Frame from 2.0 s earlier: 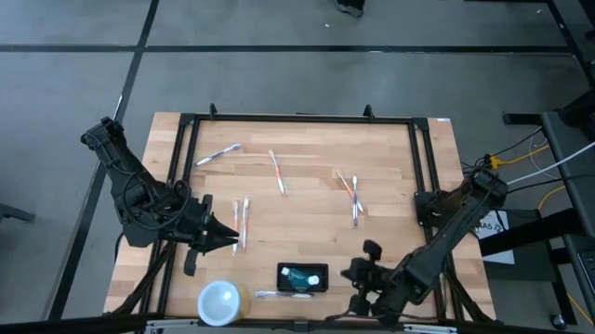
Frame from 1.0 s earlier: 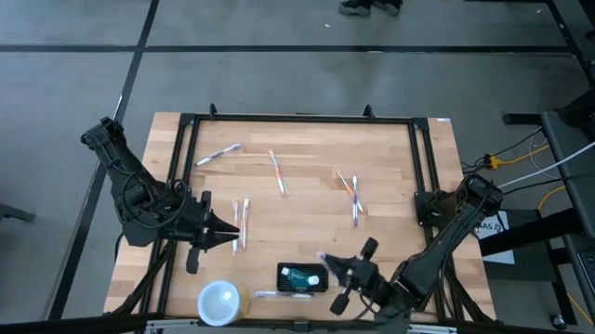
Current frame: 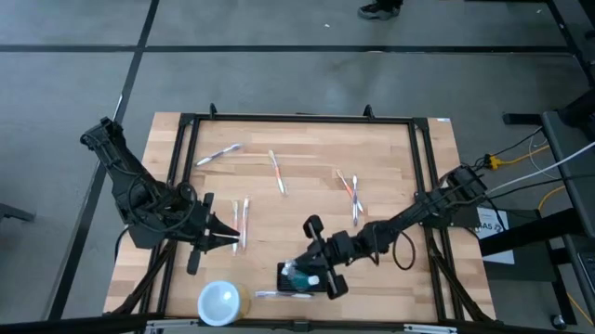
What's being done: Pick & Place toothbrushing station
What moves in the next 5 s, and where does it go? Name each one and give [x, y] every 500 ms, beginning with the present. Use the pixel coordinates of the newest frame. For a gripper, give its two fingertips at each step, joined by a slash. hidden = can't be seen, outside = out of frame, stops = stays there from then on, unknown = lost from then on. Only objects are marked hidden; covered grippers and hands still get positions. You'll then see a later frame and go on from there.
purple and white toothbrush: [290, 269] [292, 268] [306, 251] [324, 263] [324, 266] [323, 266] stops
robot's right gripper: [292, 266]/[292, 266] [292, 260]/[292, 260] [311, 242]/[311, 242] [331, 254]/[331, 254] [328, 258]/[328, 258] [322, 259]/[322, 259] [318, 253]/[318, 253] [319, 249]/[320, 241] [322, 249]/[323, 236] [338, 218]/[345, 204] [348, 167]/[356, 153]

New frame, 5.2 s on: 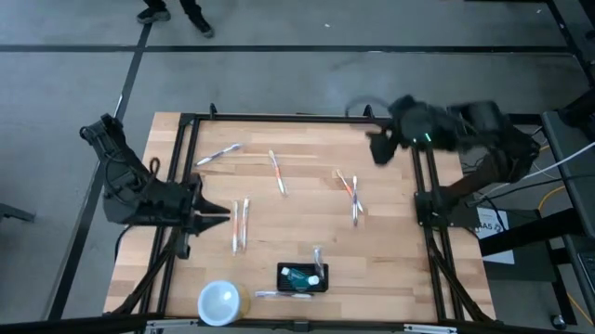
purple and white toothbrush: [355, 200] [355, 200] [355, 200] [355, 200] [352, 203] [344, 208] [337, 214] [333, 225] [332, 240] [331, 255] [327, 265]
robot's left gripper: [231, 212]/[231, 217] [216, 178]/[216, 183] [223, 170]/[224, 173] [232, 166]/[234, 169] [232, 166]/[233, 169] [227, 165]/[229, 169] [223, 170]/[224, 173] [230, 163]/[231, 167] [251, 176]/[252, 180] [251, 182]/[252, 186] [250, 186]/[251, 189]
robot's right gripper: [366, 136]/[376, 126] [374, 150]/[385, 145] [363, 177]/[373, 175] [355, 176]/[364, 175] [350, 178]/[358, 177] [342, 172]/[342, 172] [336, 165]/[336, 165] [355, 204]/[355, 204] [362, 231]/[362, 231] [346, 245]/[346, 245] [333, 246]/[333, 246]

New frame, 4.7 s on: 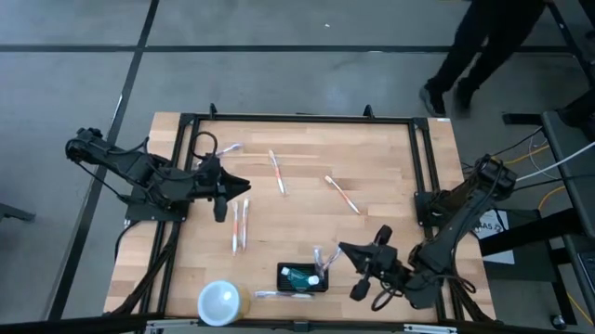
purple and white toothbrush: [330, 261] [325, 267] [320, 270] stops
robot's left gripper: [250, 183]/[252, 186] [250, 188]/[250, 191] [250, 189]/[250, 193] [247, 197]/[247, 201] [236, 236]/[235, 240] [248, 257]/[248, 261] [262, 268]/[266, 277] [261, 275]/[263, 287] [255, 277]/[258, 289] [255, 284]/[258, 297] [256, 287]/[259, 301]
robot's right gripper: [340, 243]/[340, 243] [331, 252]/[331, 252] [320, 263]/[320, 262] [313, 264]/[321, 249] [338, 241]/[344, 221] [350, 226]/[356, 207] [374, 248]/[376, 228] [405, 255]/[403, 232] stops

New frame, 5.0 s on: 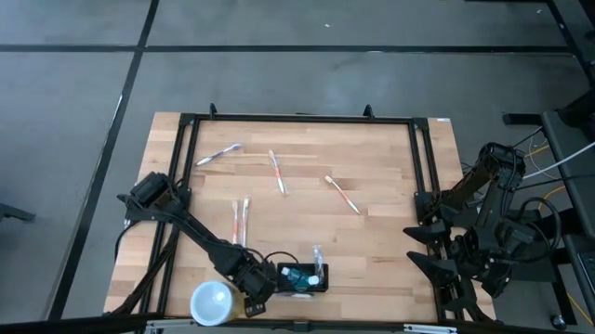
purple and white toothbrush: [284, 294] [284, 294] [284, 295] [283, 294] [277, 289] [266, 273] [278, 239] [295, 213] [290, 223] [294, 247] [304, 264]
yellow and white cup: [218, 303] [216, 303] [214, 303] [213, 303] [207, 303] [198, 301] stops
robot's left gripper: [256, 287]/[259, 301] [256, 286]/[259, 300] [254, 287]/[256, 297] [255, 294]/[255, 294] [251, 289]/[251, 289] [236, 261]/[236, 262] [257, 214]/[257, 215] [270, 201]/[270, 201] [274, 192]/[274, 192] [281, 235]/[280, 235] [306, 250]/[306, 250]
robot's right gripper: [408, 253]/[404, 231] [408, 253]/[404, 231] [410, 255]/[405, 232] [409, 254]/[405, 231] [413, 258]/[407, 234] [412, 258]/[407, 233] [405, 251]/[402, 227] [387, 237]/[388, 216] [375, 229]/[379, 210] [365, 222]/[371, 206] [363, 222]/[369, 204]

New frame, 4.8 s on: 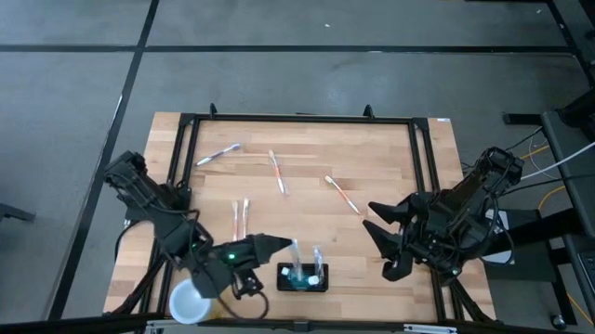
purple and white toothbrush: [297, 262] [314, 267] [324, 272] stops
yellow and white cup: [197, 301] [197, 301] [197, 301] [197, 301] [197, 301] [197, 301] [197, 301] [197, 301] [196, 298] [193, 290] [191, 287]
robot's left gripper: [293, 241]/[293, 241] [320, 256]/[320, 256] [328, 257]/[328, 257] [325, 269]/[324, 269] [325, 266]/[323, 266] [318, 257]/[314, 258] [287, 178]/[288, 186] [255, 154]/[256, 160] [241, 143]/[245, 155] [234, 142]/[238, 151] [244, 138]/[248, 146]
robot's right gripper: [363, 221]/[369, 203] [369, 234]/[373, 213] [379, 253]/[380, 228] [380, 260]/[380, 235] [380, 261]/[381, 236] [381, 262]/[381, 236] [390, 262]/[387, 236] [413, 248]/[407, 221] [417, 248]/[409, 222] [408, 226]/[403, 202] [403, 217]/[399, 194]

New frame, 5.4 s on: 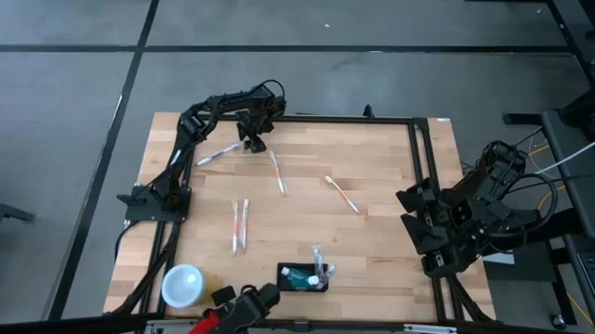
purple and white toothbrush: [218, 154] [218, 155] [218, 155] [218, 156] [218, 156] [218, 156] [217, 158] [226, 162] [248, 167] [275, 175] [295, 212]
robot's left gripper: [241, 141]/[245, 149] [242, 144]/[244, 148] [239, 147]/[239, 148] [245, 143]/[246, 145] [237, 143]/[241, 151] [240, 146]/[242, 152] [239, 150]/[242, 155] [239, 151]/[239, 151] [263, 131]/[263, 131] [275, 142]/[275, 142] [295, 218]/[295, 218]
robot's right gripper: [402, 216]/[397, 194] [404, 218]/[399, 196] [409, 224]/[403, 201] [410, 232]/[403, 207] [413, 235]/[404, 210] [412, 234]/[403, 209] [412, 233]/[402, 209] [415, 237]/[404, 212] [419, 249]/[408, 222] [427, 262]/[415, 233] [435, 270]/[422, 241]

